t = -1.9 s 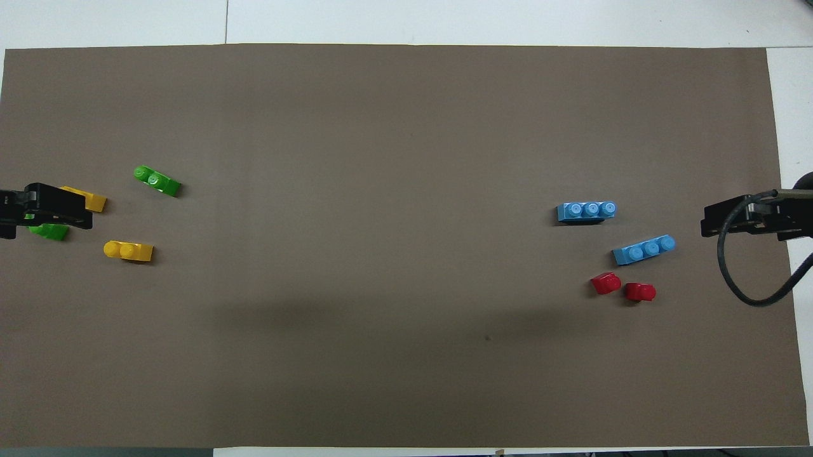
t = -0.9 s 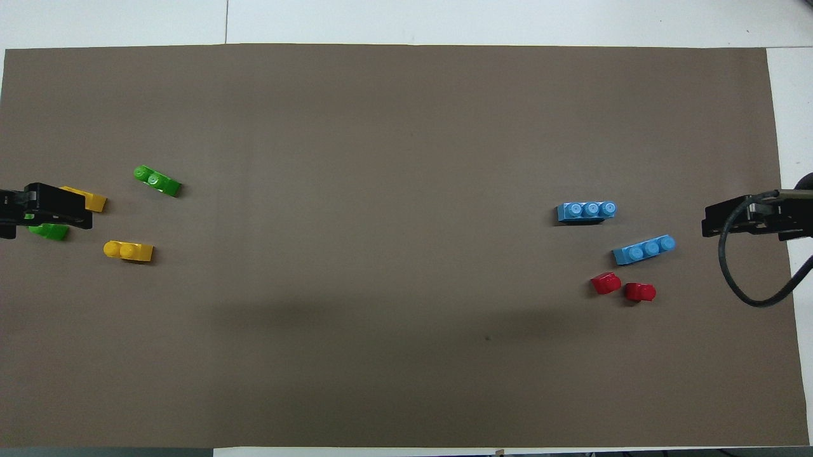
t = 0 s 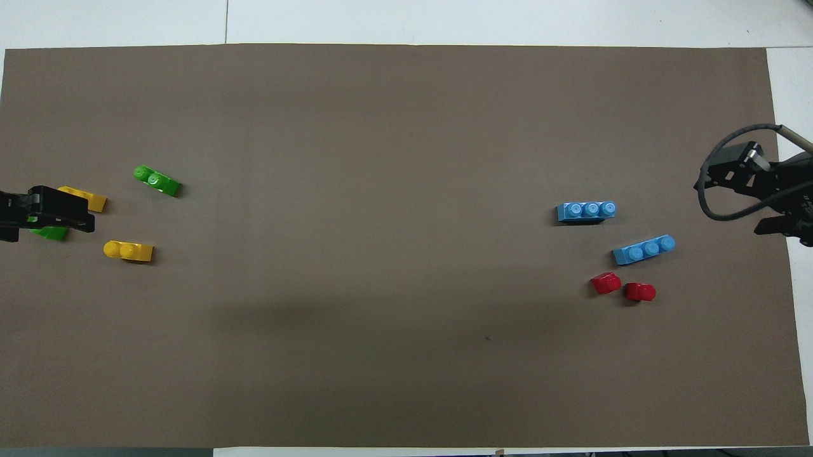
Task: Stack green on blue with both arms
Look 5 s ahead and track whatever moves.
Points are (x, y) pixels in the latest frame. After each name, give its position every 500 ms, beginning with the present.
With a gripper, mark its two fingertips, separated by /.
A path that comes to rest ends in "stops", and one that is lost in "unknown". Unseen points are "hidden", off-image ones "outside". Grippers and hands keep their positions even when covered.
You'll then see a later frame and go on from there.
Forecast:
blue brick: (587, 212) (587, 212) (587, 212) (587, 212) (587, 212) (587, 212) (587, 212) (587, 210) (589, 196) (513, 167) (431, 182)
robot's left gripper: (85, 223)/(13, 233) (99, 202)/(35, 233) (112, 191)/(61, 234) (113, 172)/(74, 215) (116, 158)/(87, 202) (127, 151)/(106, 196) (138, 145)/(119, 188) (153, 155)/(134, 196) (159, 162)/(141, 202) (156, 166)/(141, 198) (154, 174)/(147, 189)
robot's right gripper: (742, 222)/(696, 172) (701, 217)/(679, 161) (668, 211)/(655, 160) (644, 226)/(634, 178) (630, 229)/(622, 183) (615, 228)/(609, 183) (609, 231)/(606, 188) (596, 219)/(596, 201) (599, 206)/(598, 189) (522, 173)/(520, 155) (417, 203)/(417, 184)

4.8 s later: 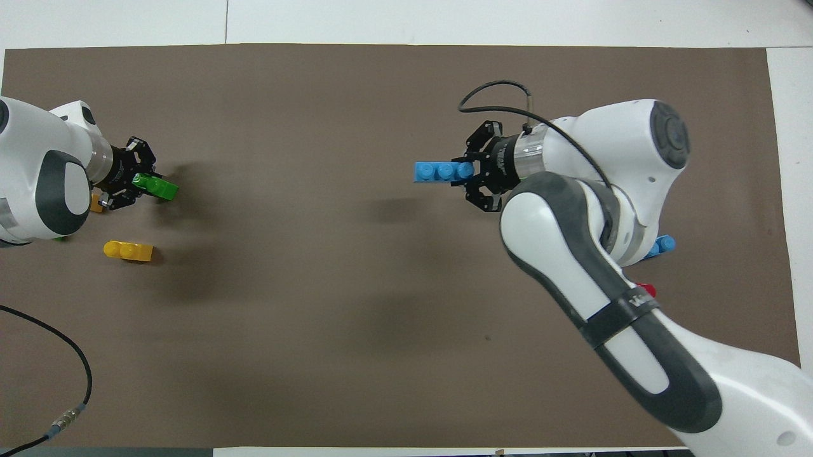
green brick: (155, 187) (156, 184) (179, 184) (259, 198) (326, 223) (347, 232) (358, 235) (365, 236) (368, 236) (372, 231) (377, 225)
blue brick: (443, 171) (404, 204) (375, 228) (375, 229) (375, 233) (373, 238) (372, 239) (372, 239) (373, 238) (378, 234) (386, 229)
robot's left gripper: (153, 175)/(146, 189) (149, 171)/(142, 185) (168, 172)/(164, 189) (255, 184)/(254, 203) (319, 214)/(320, 233) (341, 225)/(343, 243) (351, 226)/(353, 243) (358, 226)/(359, 243) (359, 226)/(360, 243) (346, 210)/(347, 249) (288, 179)/(291, 227)
robot's right gripper: (445, 185)/(445, 166) (396, 227)/(395, 209) (387, 234)/(386, 217) (388, 234)/(389, 218) (386, 241)/(387, 225) (388, 246)/(389, 230) (388, 246)/(389, 230) (388, 246)/(389, 230) (389, 245)/(389, 229) (397, 237)/(399, 221) (407, 240)/(411, 208)

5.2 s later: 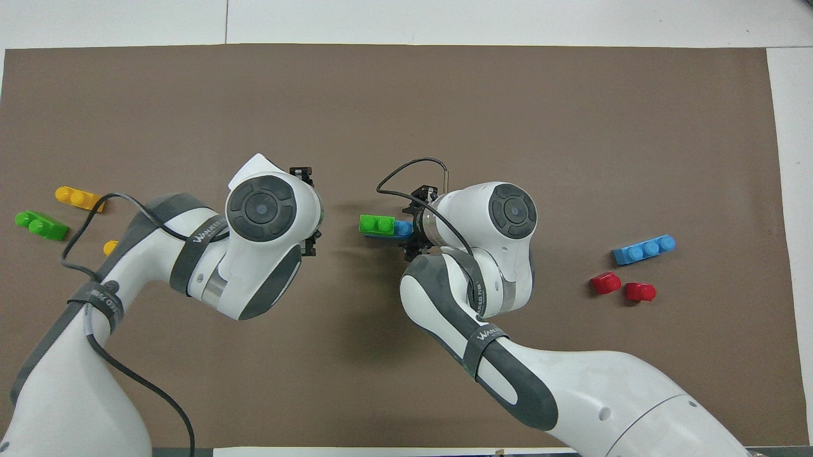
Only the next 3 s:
robot's left gripper: (263, 171)/(263, 219) (212, 160)/(197, 207) (177, 163)/(137, 201) (134, 175)/(75, 198) (126, 198)/(59, 208) (116, 207)/(47, 212) (116, 214)/(47, 216)
robot's right gripper: (415, 237)/(419, 201) (455, 220)/(457, 177) (555, 209)/(530, 166) (661, 208)/(610, 183) (747, 220)/(682, 209) (783, 216)/(711, 206) (781, 215)/(709, 205)

